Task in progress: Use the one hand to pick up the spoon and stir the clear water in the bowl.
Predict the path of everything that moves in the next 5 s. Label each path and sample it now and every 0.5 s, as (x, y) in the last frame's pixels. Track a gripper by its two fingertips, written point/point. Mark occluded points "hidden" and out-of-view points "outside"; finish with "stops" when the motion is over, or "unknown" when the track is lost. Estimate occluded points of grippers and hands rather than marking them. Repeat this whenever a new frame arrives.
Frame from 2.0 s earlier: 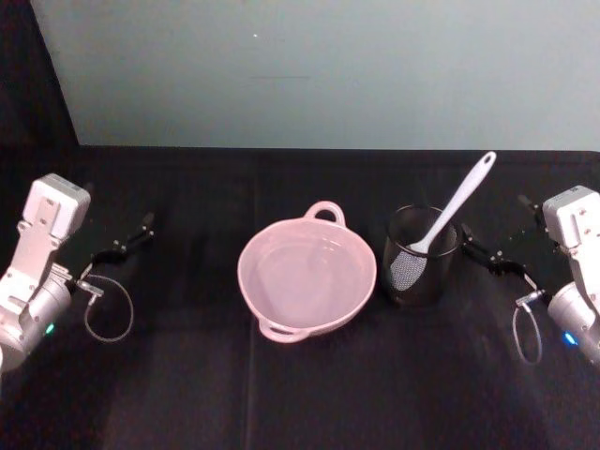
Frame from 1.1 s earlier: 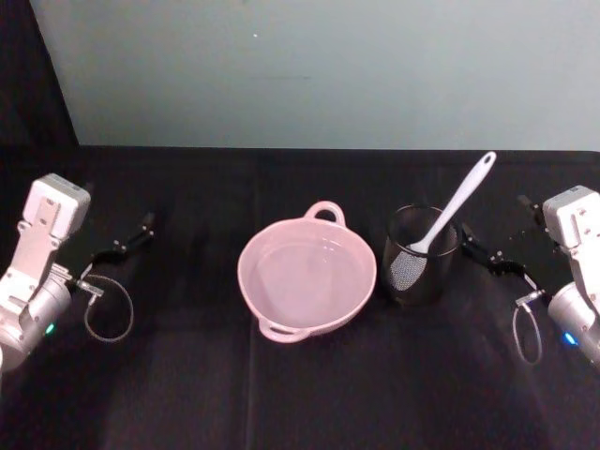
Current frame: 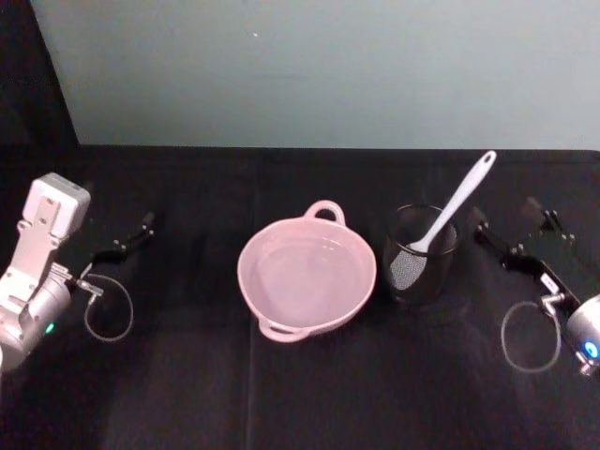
white silicone spatula: (442, 222) (442, 222) (442, 222) (442, 222) (441, 218) (438, 188) (446, 136) (448, 130) (448, 131) (378, 148) (315, 204)
robot's right gripper: (473, 215)/(524, 204) (464, 172)/(501, 181) (460, 163)/(489, 174) (469, 164)/(484, 170) (477, 161)/(481, 163) (464, 126)/(470, 125) (461, 69)/(468, 66) (460, 64)/(467, 60) (460, 65)/(467, 61) (385, 84)/(391, 80) (311, 158)/(317, 153)

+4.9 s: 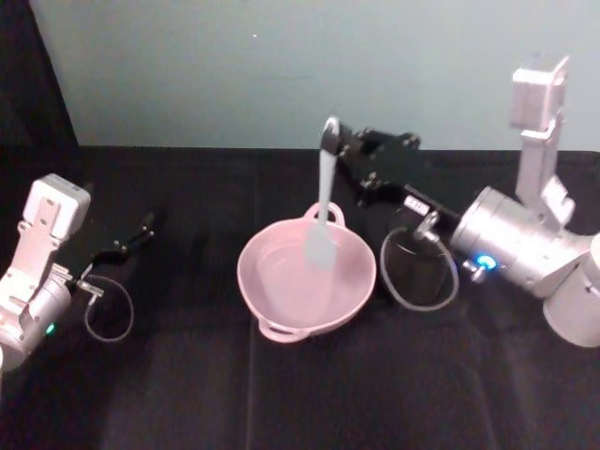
white silicone spatula: (323, 197) (282, 232) (292, 200) (321, 202) (304, 222) (301, 210) (313, 190) (329, 210) (282, 233) (275, 214) (312, 208)
robot's right gripper: (325, 140)/(330, 135) (279, 177)/(284, 172) (282, 142)/(287, 139) (325, 147)/(330, 143) (304, 173)/(310, 168) (268, 163)/(274, 159) (310, 135)/(315, 131) (324, 158)/(330, 154) (272, 180)/(277, 175) (264, 152)/(269, 148) (322, 141)/(328, 137)

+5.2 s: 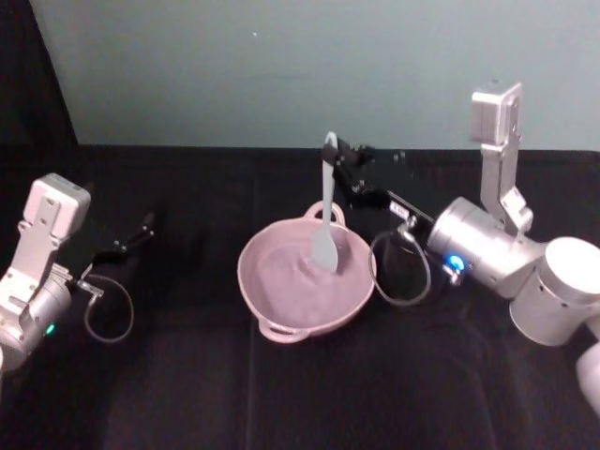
white silicone spatula: (327, 205) (288, 235) (282, 217) (331, 197) (318, 227) (285, 225) (299, 199) (327, 200) (289, 220) (277, 221) (309, 202)
robot's right gripper: (325, 155)/(331, 151) (284, 182)/(290, 177) (276, 161)/(282, 158) (332, 143)/(338, 140) (312, 173)/(317, 169) (272, 172)/(278, 168) (300, 140)/(306, 137) (335, 145)/(341, 141) (284, 176)/(290, 171) (260, 166)/(266, 162) (318, 139)/(324, 136)

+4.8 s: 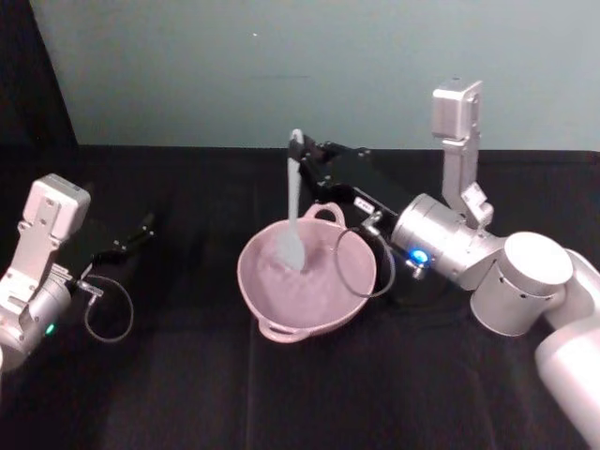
white silicone spatula: (293, 204) (333, 199) (304, 209) (276, 220) (309, 205) (319, 212) (289, 225) (302, 188) (346, 172) (389, 188) (431, 205)
robot's right gripper: (291, 148)/(297, 145) (334, 143)/(340, 140) (301, 174)/(306, 170) (264, 168)/(270, 164) (308, 144)/(314, 141) (329, 156)/(335, 152) (268, 175)/(274, 171) (288, 142)/(294, 137) (415, 63)/(422, 60) (464, 89)/(471, 87) (471, 140)/(476, 141)

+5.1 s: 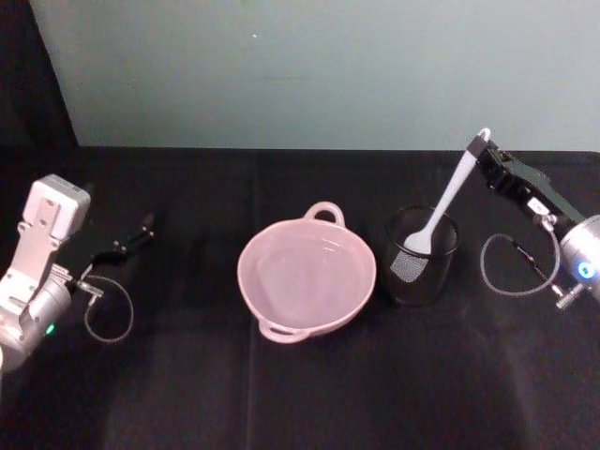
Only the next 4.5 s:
white silicone spatula: (440, 208) (440, 216) (444, 217) (445, 223) stops
robot's right gripper: (474, 145)/(479, 146) (477, 156)/(482, 157) (482, 157)/(486, 158) (477, 156)/(495, 162) (473, 170)/(507, 180) (499, 213)/(543, 216) (491, 231)/(541, 220) (470, 214)/(521, 196) stops

